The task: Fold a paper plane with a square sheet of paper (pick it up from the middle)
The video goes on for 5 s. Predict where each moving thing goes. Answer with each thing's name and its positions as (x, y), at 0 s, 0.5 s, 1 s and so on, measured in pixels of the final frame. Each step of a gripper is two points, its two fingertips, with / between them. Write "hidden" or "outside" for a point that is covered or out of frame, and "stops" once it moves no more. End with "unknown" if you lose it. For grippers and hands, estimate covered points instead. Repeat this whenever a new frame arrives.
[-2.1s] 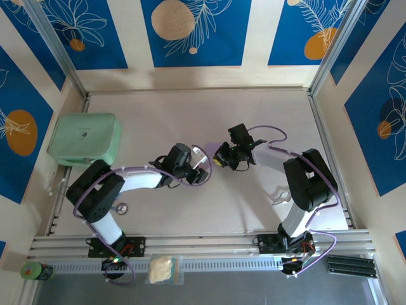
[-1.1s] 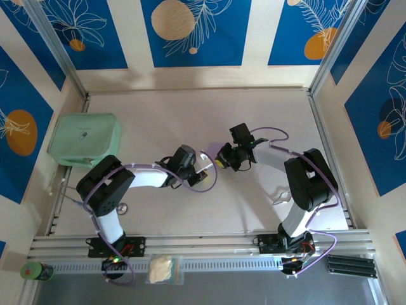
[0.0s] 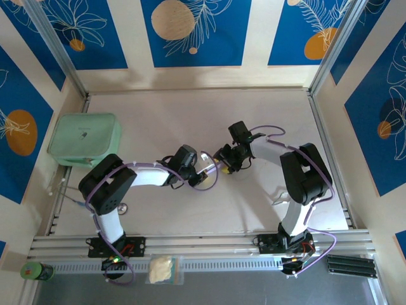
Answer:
robot's left gripper: (206, 174)/(206, 176) (206, 174)/(207, 174) (207, 173)/(208, 173) (210, 171)/(210, 171) (209, 172)/(210, 172) (209, 172)/(211, 172) (209, 172)/(211, 171) (203, 172)/(207, 171) (203, 176)/(208, 175) (202, 176)/(206, 175) (211, 167)/(212, 166)
robot's right gripper: (216, 162)/(223, 169) (228, 151)/(237, 158) (223, 158)/(233, 163) (216, 162)/(226, 165) stops

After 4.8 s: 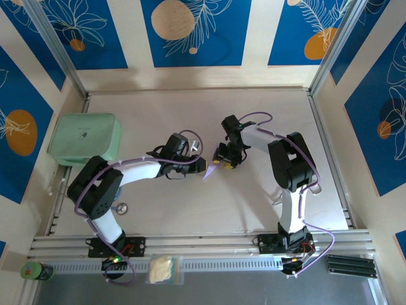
robot's left gripper: (203, 168)/(207, 168) (212, 171)/(214, 170) (210, 170)/(212, 170) stops

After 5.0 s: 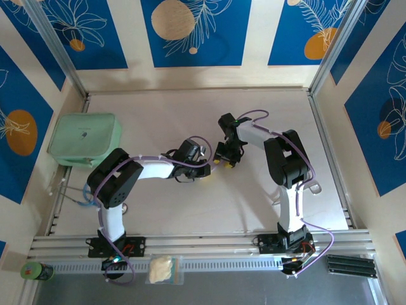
robot's left gripper: (208, 173)/(210, 173) (209, 173)/(210, 173) (210, 173)/(211, 173) (210, 173)/(211, 173) (210, 173)/(211, 173) (212, 170)/(213, 170) (208, 173)/(209, 173) (204, 176)/(205, 176) (200, 177)/(201, 177) stops
robot's right gripper: (219, 164)/(227, 166) (224, 151)/(232, 154) (214, 162)/(217, 163) (215, 163)/(217, 164) (215, 164)/(217, 165) (214, 164)/(215, 164) (213, 163)/(214, 164) (213, 163)/(214, 163) (212, 164)/(213, 164) (207, 166)/(208, 166) (208, 165)/(209, 166)

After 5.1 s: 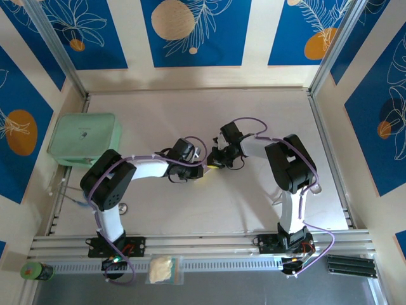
robot's left gripper: (202, 174)/(202, 174) (202, 174)/(202, 174) (206, 168)/(206, 168) (206, 170)/(206, 170) (206, 170)/(206, 170) (205, 170)/(206, 170) (205, 170)/(206, 170) (205, 170)/(206, 170) (211, 165)/(211, 165) (208, 170)/(208, 170) (200, 179)/(201, 179)
robot's right gripper: (209, 165)/(210, 165) (214, 162)/(215, 162) (210, 164)/(211, 164) (213, 158)/(214, 159) (211, 164)/(212, 165) (220, 157)/(221, 157) (234, 147)/(235, 148) (214, 160)/(215, 161) stops

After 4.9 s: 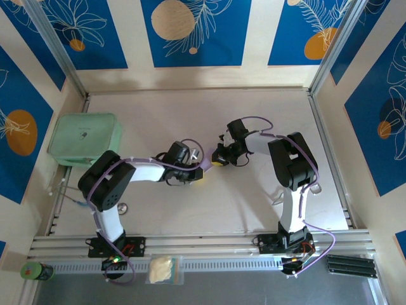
purple paper plane: (210, 163) (210, 162) (210, 162) (210, 162) (208, 161) (206, 158) (203, 156) (191, 162) (180, 168) (182, 166) (183, 167)
robot's left gripper: (203, 176)/(203, 176) (185, 165)/(191, 163) (145, 161)/(165, 155) (139, 166)/(160, 161) (139, 169)/(159, 164) (139, 169)/(159, 164) (138, 168)/(158, 161) (139, 171)/(156, 161) (152, 170)/(160, 163) (167, 171)/(170, 168) (172, 171)/(174, 169)
robot's right gripper: (214, 162)/(214, 163) (210, 155)/(214, 156) (201, 152)/(213, 153) (206, 155)/(216, 157) (209, 159)/(217, 160) (212, 159)/(215, 160) (209, 156)/(209, 156) (180, 154)/(180, 154) (191, 166)/(191, 166) (192, 163)/(192, 163) (194, 163)/(194, 163)

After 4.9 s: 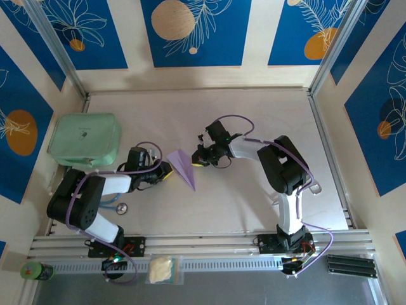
robot's left gripper: (172, 171)/(173, 169) (173, 170)/(176, 167) (178, 167)/(179, 166) (180, 164)/(180, 164) (178, 160)/(178, 160) (174, 167)/(174, 167) (171, 167)/(174, 165) (179, 170)/(183, 168) (182, 171)/(186, 168) (180, 173)/(185, 170) (181, 169)/(187, 166)
robot's right gripper: (193, 163)/(193, 163) (196, 165)/(196, 165) (196, 164)/(196, 164) (192, 163)/(195, 164) (199, 161)/(199, 161) stops

